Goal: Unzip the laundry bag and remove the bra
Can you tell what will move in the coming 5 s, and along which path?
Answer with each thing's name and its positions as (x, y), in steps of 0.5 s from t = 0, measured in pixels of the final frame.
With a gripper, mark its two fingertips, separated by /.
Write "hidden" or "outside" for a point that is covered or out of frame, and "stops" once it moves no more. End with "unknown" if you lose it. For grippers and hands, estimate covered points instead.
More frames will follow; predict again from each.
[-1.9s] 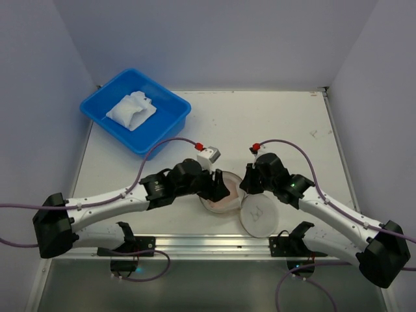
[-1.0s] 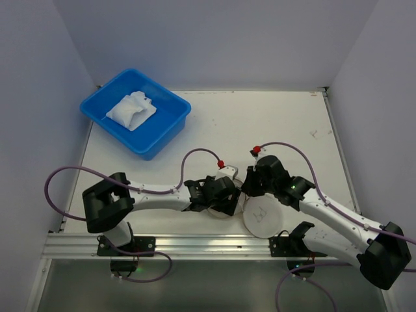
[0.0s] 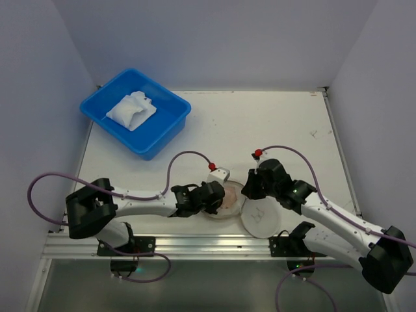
round white mesh laundry bag: (243, 208) (238, 211) (231, 216) (231, 218) (231, 218) (231, 218) (231, 218) (231, 218) (231, 219) (232, 214) (234, 188)
pale pink bra: (225, 197) (224, 197) (219, 194) (215, 183) (204, 166) (186, 116) hidden hidden (149, 133) stops
robot's left gripper: (217, 203)/(218, 203) (218, 204)/(218, 205) (216, 201)/(216, 202) (213, 190)/(214, 190) (202, 167)/(202, 167) (186, 119)/(186, 119) (151, 109)/(152, 109) (143, 118)/(143, 118) (147, 127)/(156, 126) (137, 116)/(159, 112) (134, 117)/(158, 115)
robot's right gripper: (243, 191)/(243, 191) (242, 193)/(242, 193) (237, 194)/(237, 194) (236, 195)/(236, 195) (240, 200)/(240, 200) (240, 200)/(240, 200) (239, 200)/(239, 200) (239, 201)/(239, 201) (238, 202)/(238, 202) (240, 195)/(240, 195) (234, 162)/(235, 161)

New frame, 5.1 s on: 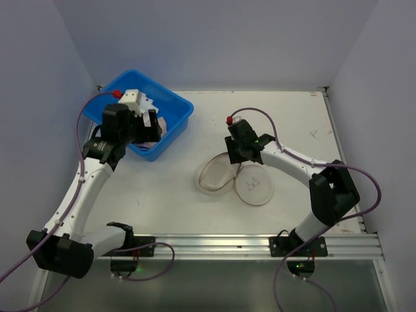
round white mesh laundry bag: (235, 179) (259, 173) (259, 173) (257, 173) (246, 176) (235, 180) (232, 180) (231, 175) (233, 171) (232, 176) (224, 181)
robot's left gripper: (138, 131)/(161, 131) (164, 148)/(184, 150) (205, 144)/(225, 149) (226, 151)/(238, 154) (206, 174)/(208, 174) (195, 183)/(197, 183) (194, 182)/(196, 182) (194, 182)/(196, 182) (198, 182)/(199, 182) (214, 177)/(215, 177) (213, 184)/(213, 184)
robot's right gripper: (232, 158)/(240, 157) (248, 151)/(270, 152) (248, 173)/(267, 178) (249, 176)/(267, 182) (254, 174)/(272, 181) (266, 176)/(278, 183) (263, 179)/(273, 184) (267, 181)/(267, 181) (271, 159)/(271, 159) (254, 161)/(254, 161) (217, 165)/(217, 165)

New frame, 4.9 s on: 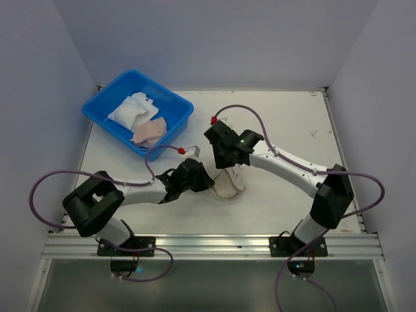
round white mesh laundry bag: (225, 180) (216, 185) (214, 185) (212, 186) (215, 185) (216, 185) stops
robot's left gripper: (213, 183)/(214, 183) (205, 190)/(207, 189) (187, 191)/(197, 187) (183, 185)/(187, 183) (193, 182)/(194, 182) (195, 184)/(195, 184) (194, 186)/(194, 185) (179, 167)/(198, 162) (145, 148)/(168, 143) (103, 167)/(127, 161) (94, 179)/(117, 171)
robot's right gripper: (221, 164)/(221, 164) (200, 178)/(201, 178) (200, 188)/(201, 188) (200, 192)/(200, 192) (197, 190)/(198, 190) (201, 190)/(202, 191) (209, 177)/(216, 177) (241, 155)/(262, 157) (291, 149)/(317, 156) (321, 168)/(348, 174) (319, 175)/(345, 179)

